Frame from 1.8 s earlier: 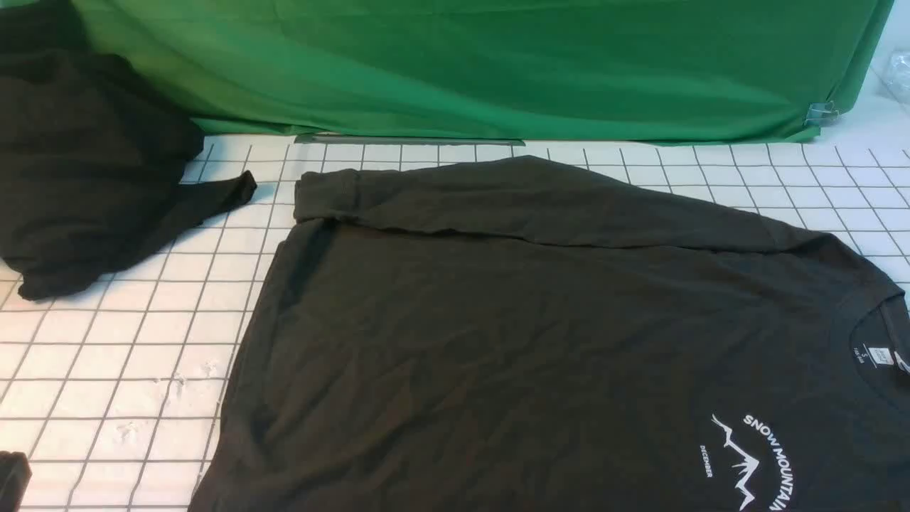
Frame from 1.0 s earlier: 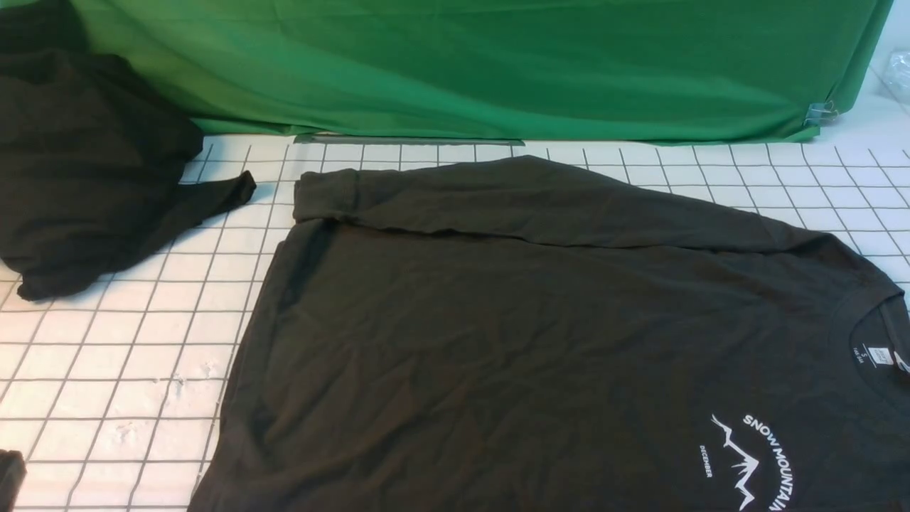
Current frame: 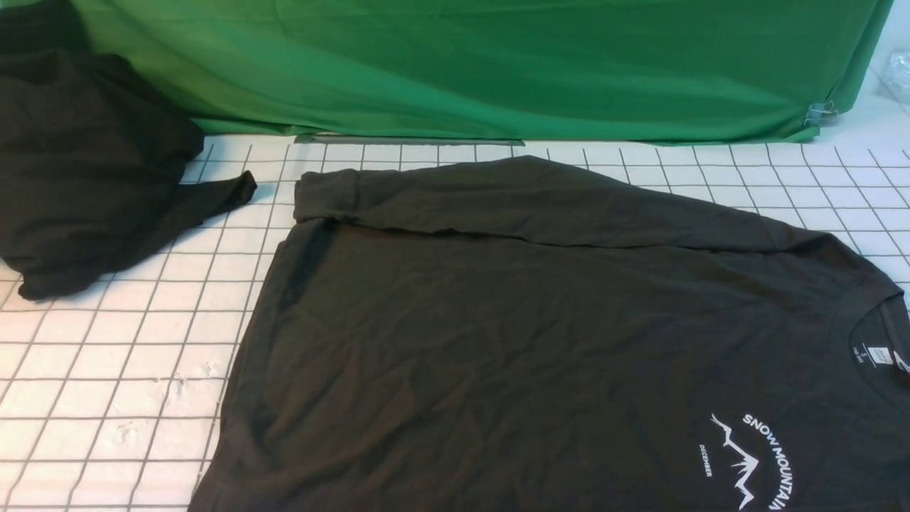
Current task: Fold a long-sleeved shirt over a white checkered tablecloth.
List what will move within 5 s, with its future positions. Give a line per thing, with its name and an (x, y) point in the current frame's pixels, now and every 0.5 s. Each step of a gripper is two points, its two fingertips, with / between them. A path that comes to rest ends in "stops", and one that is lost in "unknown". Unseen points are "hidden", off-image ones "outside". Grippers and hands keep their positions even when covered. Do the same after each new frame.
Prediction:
robot's left gripper: outside (137, 417)/(138, 417) outside outside outside (275, 433)/(278, 434) (302, 212)/(304, 213) (309, 251)/(314, 254) (289, 206)/(332, 224) (310, 199)/(355, 199) (280, 194)/(321, 188)
robot's right gripper: outside outside (842, 385)/(844, 385) (786, 396)/(788, 394) (784, 390)/(788, 388) (782, 375)/(787, 373) (781, 369)/(787, 367) stops

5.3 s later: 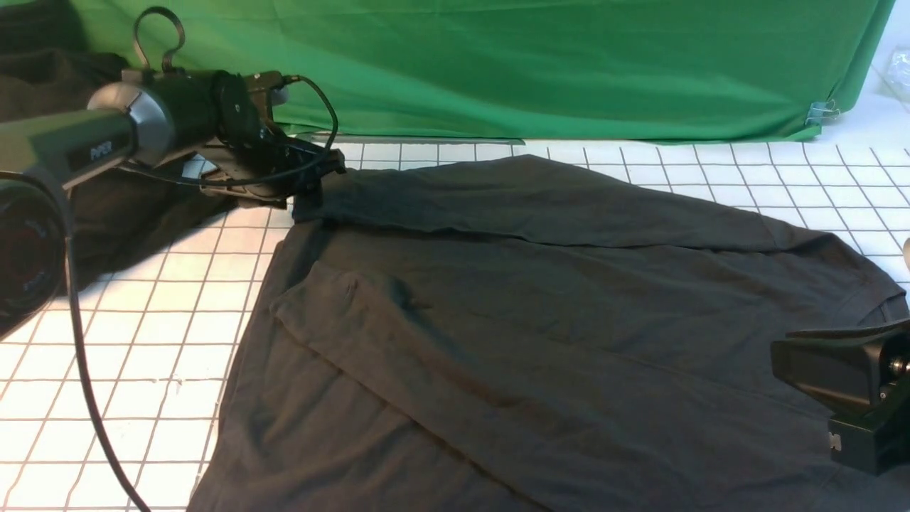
black long-sleeved shirt: (563, 361) (563, 361) (562, 358) (561, 360) (559, 367) (557, 370) (557, 370) (557, 370) (557, 370) (549, 373) (533, 378)
robot's left gripper: (293, 202)/(319, 197) (311, 199)/(313, 199) (317, 147)/(319, 146) (328, 151)/(330, 151) (278, 327)/(280, 326) (245, 403)/(267, 402) outside outside outside outside outside
robot's right gripper: (778, 356)/(787, 353) (777, 355)/(787, 351) (777, 355)/(787, 351) (844, 326)/(849, 324) (888, 316)/(889, 315) (888, 319)/(889, 318) (890, 335)/(892, 335) (890, 336)/(892, 335) (893, 352)/(895, 351) (807, 500)/(809, 499) outside

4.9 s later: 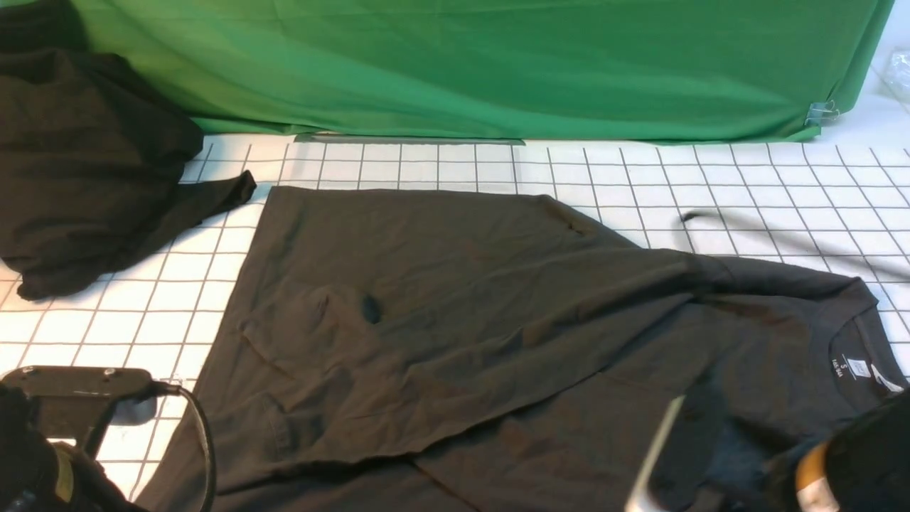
black long-sleeved shirt: (533, 378) (533, 379) (531, 372) (525, 352) (516, 315) (514, 297) stops
robot's left gripper: outside outside outside (111, 335)/(116, 335) (209, 184)/(213, 183) (229, 183)/(232, 182) (184, 192)/(216, 188) (286, 207)/(289, 207) (383, 239)/(383, 239) (300, 221)/(300, 221) (214, 320)/(222, 320)
robot's right gripper: outside outside outside (741, 398)/(743, 395) (674, 212)/(676, 210) (588, 210)/(597, 202) (603, 165)/(621, 154) (638, 182)/(638, 182) (626, 174)/(626, 174) (629, 181)/(629, 181) (624, 182)/(624, 182)

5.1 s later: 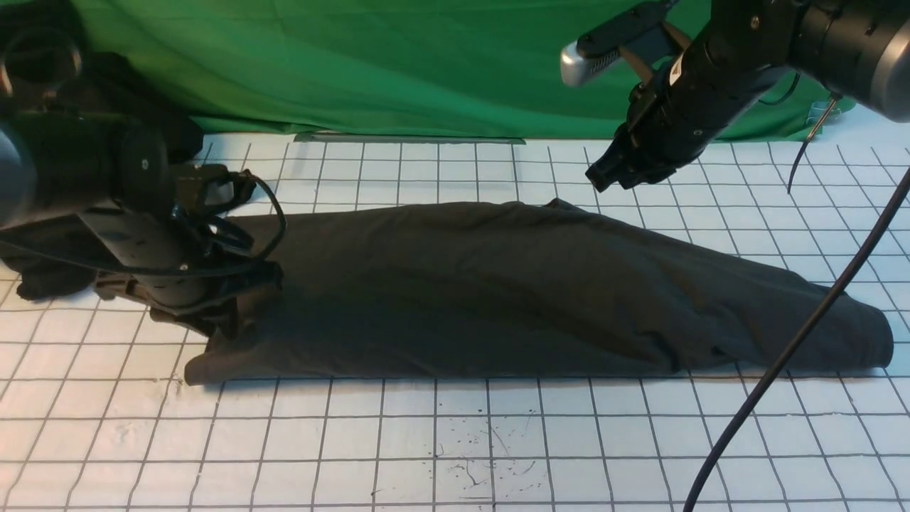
robot's left gripper: (218, 327)/(236, 326) (228, 345)/(274, 342) (212, 327)/(214, 327) (178, 331)/(191, 333) (180, 315)/(201, 318) (259, 382)/(259, 382) (255, 377)/(255, 377) (256, 376)/(256, 377) (257, 376)/(257, 376) (256, 291)/(256, 291) (216, 220)/(217, 220)
robot's right gripper: (622, 179)/(622, 179) (619, 174)/(619, 174) (619, 174)/(619, 174) (691, 206)/(691, 206) (863, 230)/(891, 229) (862, 278)/(900, 288) (823, 309)/(874, 326) (842, 297)/(846, 298) (870, 262)/(892, 266) (839, 259)/outside (814, 324)/(875, 330)

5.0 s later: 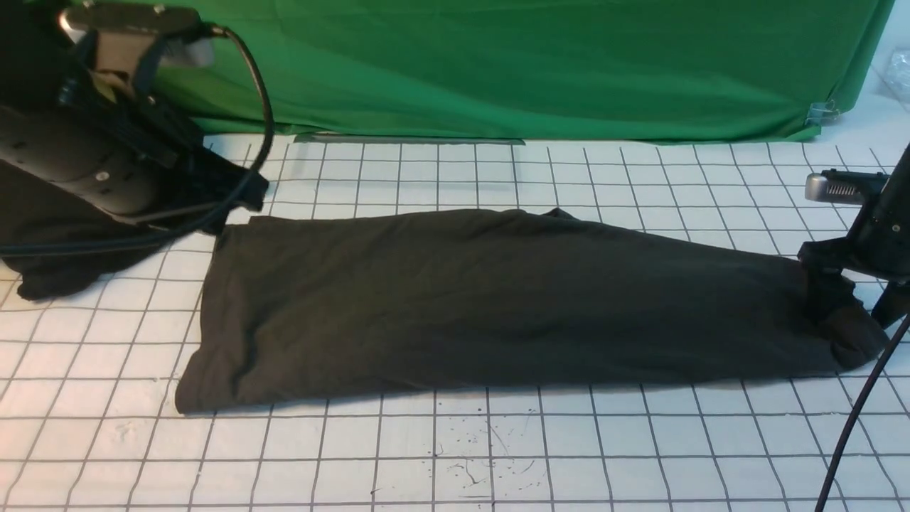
black long-sleeved shirt: (506, 306) (540, 303) (559, 298) (494, 302) (465, 309) stops
robot's left gripper: (216, 220)/(217, 220) (188, 214)/(189, 214) (164, 190)/(164, 190) (176, 199)/(177, 199) (177, 199)/(177, 199) (188, 200)/(188, 200) (323, 262)/(324, 262) (327, 355)/(327, 355) (276, 258)/(276, 258) (20, 250)/(20, 250) outside
robot's right gripper: (814, 324)/(875, 330) (903, 299)/(908, 299) (835, 171)/(841, 171) (456, 181)/(461, 182) (312, 260)/(340, 263) (404, 163)/(432, 160) (578, 210)/(579, 210) (606, 360)/(607, 360) (664, 255)/(665, 255) outside outside

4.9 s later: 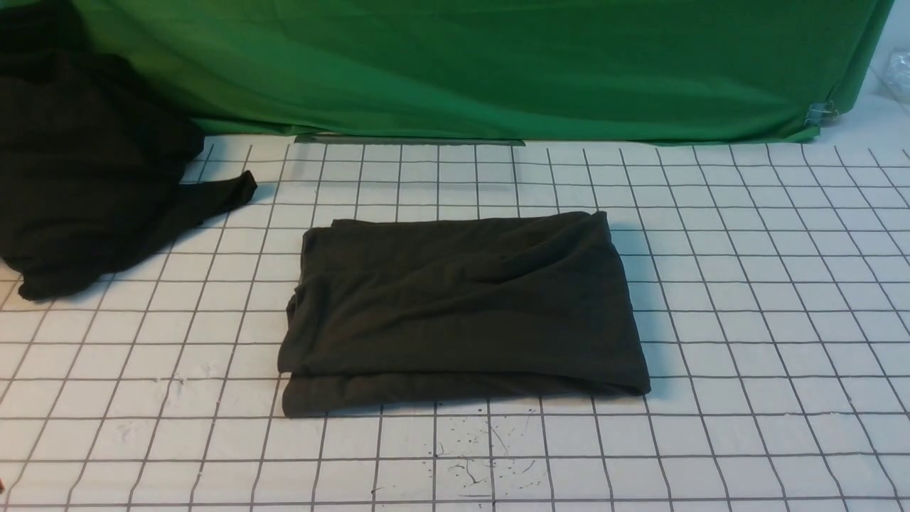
robot's left gripper: outside outside outside (24, 471)/(26, 471) stops

